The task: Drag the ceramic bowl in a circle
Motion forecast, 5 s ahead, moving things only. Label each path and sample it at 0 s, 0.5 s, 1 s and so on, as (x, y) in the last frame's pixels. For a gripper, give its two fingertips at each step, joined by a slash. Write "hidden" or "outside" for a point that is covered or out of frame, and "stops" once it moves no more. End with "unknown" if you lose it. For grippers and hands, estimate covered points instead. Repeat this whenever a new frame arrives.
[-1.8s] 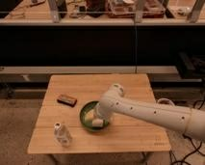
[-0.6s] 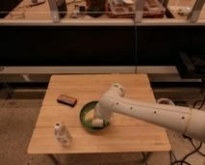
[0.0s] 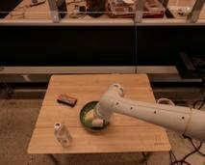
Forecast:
green ceramic bowl: (96, 117) (96, 117) (96, 117) (96, 117) (96, 117) (95, 116) (87, 110) (89, 102) (95, 103) (93, 113) (92, 123)
beige rectangular sponge: (98, 119) (98, 119) (98, 119) (98, 119) (98, 119) (97, 119) (89, 112) (90, 105) (96, 105) (95, 115) (94, 125)
orange and black snack bar: (67, 100) (67, 100) (67, 100) (67, 100) (67, 100) (67, 100) (65, 99) (64, 98) stops
robot's right gripper: (108, 120)/(86, 119) (109, 117)/(88, 117) (114, 98)/(94, 99) (114, 100)/(94, 101) (119, 105)/(100, 106) (113, 110)/(103, 110) (102, 104)/(100, 104) (99, 103)/(98, 103) (114, 100)/(112, 100) (114, 110)/(113, 110) (108, 120)/(107, 120)

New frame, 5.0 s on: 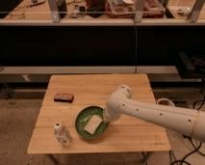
green ceramic bowl: (92, 123) (87, 114) (85, 106) (99, 104) (109, 108) (98, 119) (87, 121) (87, 109) (102, 104) (109, 112) (104, 116)
beige rectangular sponge: (94, 125) (88, 115) (87, 107) (100, 106) (110, 110) (98, 121) (89, 123) (88, 111) (102, 106) (110, 115) (105, 118)
robot's right gripper: (108, 120)/(107, 120) (96, 116)/(95, 116) (99, 104)/(98, 104) (115, 107)/(113, 106) (124, 112)/(122, 111) (115, 124)/(114, 124) (101, 121)/(100, 121) (101, 107)/(99, 107) (116, 104)/(115, 104) (125, 113)/(124, 113) (120, 126)/(119, 126)

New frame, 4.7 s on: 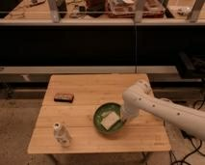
green ceramic bowl: (110, 118) (100, 114) (91, 109) (95, 104) (106, 110) (105, 125) (88, 127) (83, 116) (92, 111) (103, 117) (106, 125)
beige rectangular sponge: (111, 121) (101, 116) (91, 112) (95, 106) (106, 112) (105, 128) (88, 130) (84, 118) (92, 113) (102, 119) (106, 127)
robot's right gripper: (125, 120)/(124, 119) (109, 126)/(108, 126) (98, 114)/(97, 114) (109, 103)/(108, 103) (122, 109)/(121, 108) (123, 130)/(122, 129) (103, 129)/(102, 129) (97, 115)/(96, 115) (108, 106)/(107, 106) (123, 116)/(122, 115) (122, 127)/(120, 126)

